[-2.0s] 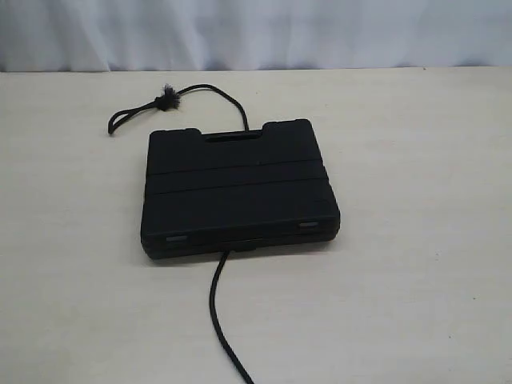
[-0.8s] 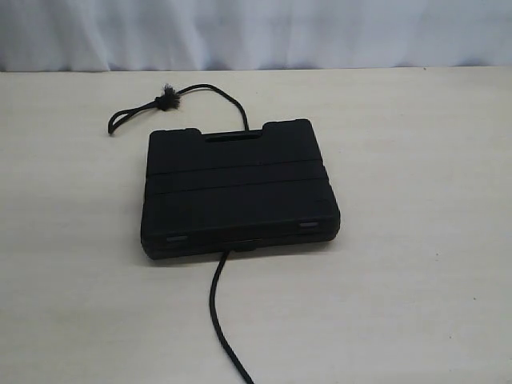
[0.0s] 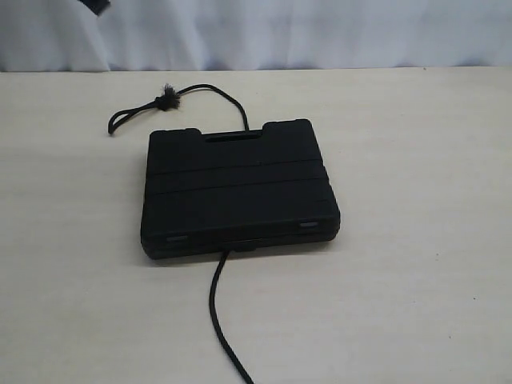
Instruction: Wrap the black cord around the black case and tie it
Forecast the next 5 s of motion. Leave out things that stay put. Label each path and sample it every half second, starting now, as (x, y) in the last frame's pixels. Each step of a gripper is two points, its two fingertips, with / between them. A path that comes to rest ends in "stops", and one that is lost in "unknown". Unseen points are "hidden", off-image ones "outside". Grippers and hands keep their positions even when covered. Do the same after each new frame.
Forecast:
black plastic case: (239, 189) (239, 189) (239, 189) (239, 189) (239, 189) (238, 190) (239, 179) (252, 166) (252, 176) (255, 182) (255, 183)
black cord with knotted loop: (224, 200) (224, 200) (224, 200) (224, 200) (225, 200) (230, 200) (246, 196) (268, 189) (270, 191) stops
robot's left gripper: outside (165, 52)/(175, 66) (205, 89)/(211, 100) (228, 121)/(231, 133) (232, 131)/(236, 154) (216, 147)/(219, 154) (193, 151)/(201, 156) (196, 166)/(206, 166) (189, 181)/(199, 180) (193, 187)/(204, 187) (196, 184)/(207, 185)
robot's right gripper: outside (390, 173)/(394, 172) (352, 206)/(355, 204) (346, 215)/(349, 213) (345, 214)/(348, 212) (344, 213)/(347, 211) (341, 213)/(344, 211) (352, 188)/(370, 180) (350, 189)/(371, 180) (348, 185)/(369, 176) (348, 184)/(368, 176)

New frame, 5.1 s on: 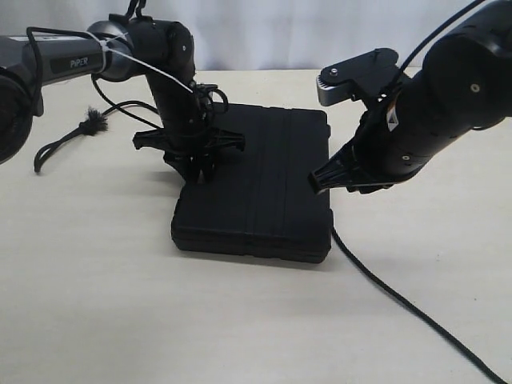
black plastic case: (255, 183) (252, 182) (248, 181) (247, 179) (250, 176) (253, 172) (255, 169) (256, 167) (257, 167) (259, 166) (279, 158)
black cord with knotted loop: (274, 193) (274, 195) (274, 197) (274, 199) (274, 200) (274, 201) stops
robot's left gripper: (194, 183)/(213, 183) (193, 177)/(219, 178) (199, 170)/(209, 171) (193, 142)/(206, 143) (199, 139)/(213, 139) (200, 139)/(214, 139) (206, 139)/(220, 139) (209, 128)/(224, 126) (203, 125)/(231, 129) (176, 7)/(213, 21) (45, 25)/(85, 45)
robot's right gripper: (348, 184)/(368, 176) (347, 184)/(368, 175) (347, 180)/(366, 169) (332, 169)/(350, 147) (257, 230)/(296, 185) (230, 285)/(283, 214) (200, 255)/(250, 192) (211, 208)/(246, 172) (213, 207)/(249, 172) (214, 207)/(251, 172) (232, 196)/(281, 172)

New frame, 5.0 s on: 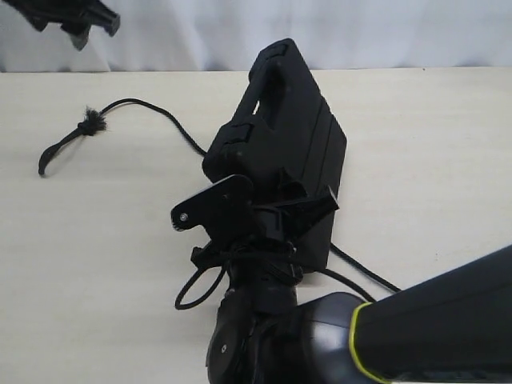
black plastic case: (279, 158) (281, 157) (278, 158) (278, 149) (282, 139) (304, 127) (318, 118) (320, 117) (318, 117) stops
black cord with knotted loop: (274, 205) (274, 205) (274, 205) (273, 199) (273, 189) (277, 172) (278, 164) (278, 163) (280, 164) (288, 169) (290, 171)
robot's left gripper: (45, 25)/(85, 45) (49, 103)/(75, 127) (66, 113)/(92, 135) (164, 123)/(172, 153) (196, 118)/(195, 149) (192, 129)/(193, 154) (173, 96)/(173, 96) (192, 114)/(192, 114) (81, 133)/(94, 135) (183, 200)/(193, 201) (184, 108)/(178, 131)
robot's right gripper: (232, 196)/(281, 172) (235, 196)/(285, 173) (232, 199)/(281, 175) (231, 199)/(280, 175) (238, 187)/(287, 163) (284, 167)/(331, 151) (300, 165)/(344, 152) (299, 166)/(343, 153) (297, 169)/(340, 155) stops

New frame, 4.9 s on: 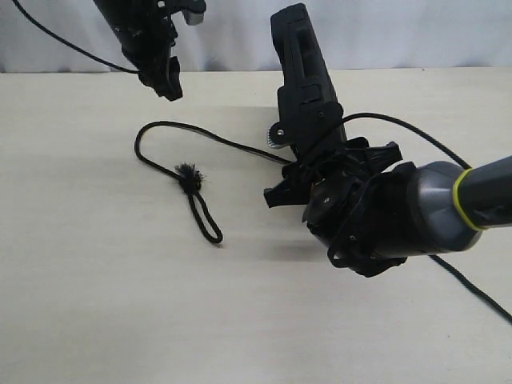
black plastic case: (315, 117) (316, 114) (315, 114) (312, 114) (306, 114) (296, 112) (299, 111) (300, 111) (300, 111) (294, 116) (277, 132)
black cord with knotted loop: (290, 171) (291, 169) (293, 167) (293, 164) (300, 163) (305, 158) (307, 157) (307, 157) (307, 157) (308, 158) (311, 161)
robot's left gripper: (171, 79)/(179, 99) (193, 181)/(180, 193) (173, 161)/(173, 165) (198, 113)/(199, 115) (248, 108)/(250, 110) (255, 77)/(256, 80) (255, 77)/(256, 80) (255, 77)/(256, 80) (255, 77)/(257, 79) (256, 76)/(258, 79) (245, 55)/(256, 74)
robot's right gripper: (296, 171)/(339, 155) (300, 172)/(342, 156) (300, 172)/(342, 156) (299, 173)/(340, 156) (298, 180)/(334, 155) (264, 201)/(321, 162) (348, 84)/(403, 79) (323, 57)/(345, 64) (314, 61)/(334, 67) (307, 70)/(320, 74) (311, 73)/(314, 74)

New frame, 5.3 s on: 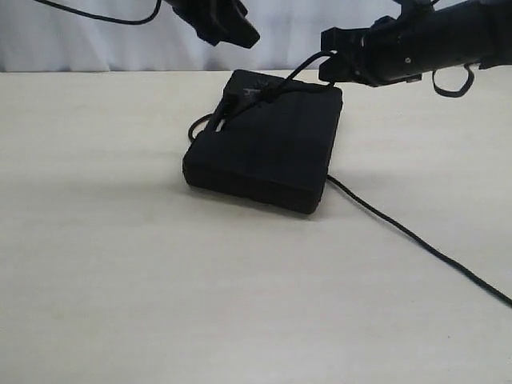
black cord with knotted loop: (312, 163) (312, 162) (312, 163) (312, 164) (312, 165) (312, 167) (312, 166) (302, 153) (305, 155) (311, 160) (309, 159)
robot's left gripper: (246, 20)/(257, 45) (262, 81)/(257, 113) (281, 88)/(281, 105) (285, 97)/(284, 105) (281, 103)/(280, 111) (268, 113)/(266, 121) (268, 114)/(266, 121) (268, 114)/(265, 122) (259, 115)/(255, 123) (259, 116)/(255, 123) (258, 120)/(254, 127)
robot's right gripper: (319, 71)/(322, 72) (317, 67)/(320, 68) (317, 66)/(321, 68) (381, 101)/(418, 95) (444, 219)/(461, 197) (425, 253)/(442, 233) (411, 238)/(419, 230) (390, 159)/(394, 159) (367, 140)/(378, 143) (421, 176)/(449, 168) (429, 221)/(450, 208)

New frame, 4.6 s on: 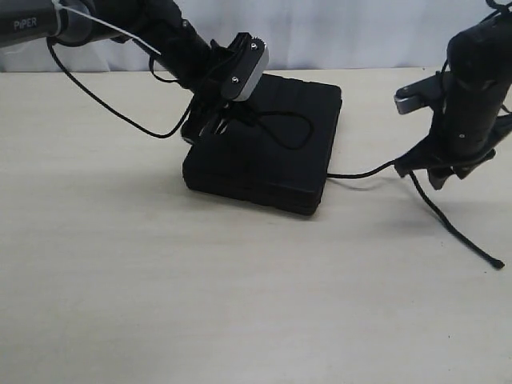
black cord with knotted loop: (312, 161) (308, 159) (292, 147) (273, 132) (271, 127) (273, 125) (275, 125) (275, 125) (275, 125) (278, 122) (286, 126)
robot's left gripper: (259, 116)/(255, 124) (258, 120)/(254, 128) (258, 119)/(253, 126) (261, 113)/(256, 120) (281, 91)/(275, 97) (292, 73)/(287, 80) (292, 79)/(287, 86) (292, 79)/(287, 87) (292, 79)/(287, 87) (291, 72)/(289, 85) (251, 34)/(268, 74)
robot's right gripper: (431, 187)/(456, 177) (429, 228)/(447, 217) (383, 162)/(387, 163) (325, 84)/(327, 87) (320, 83)/(322, 86) (318, 111)/(325, 118) (313, 105)/(341, 127) (341, 122)/(373, 141) (300, 143)/(322, 153) (313, 125)/(316, 126) (342, 77)/(345, 79)

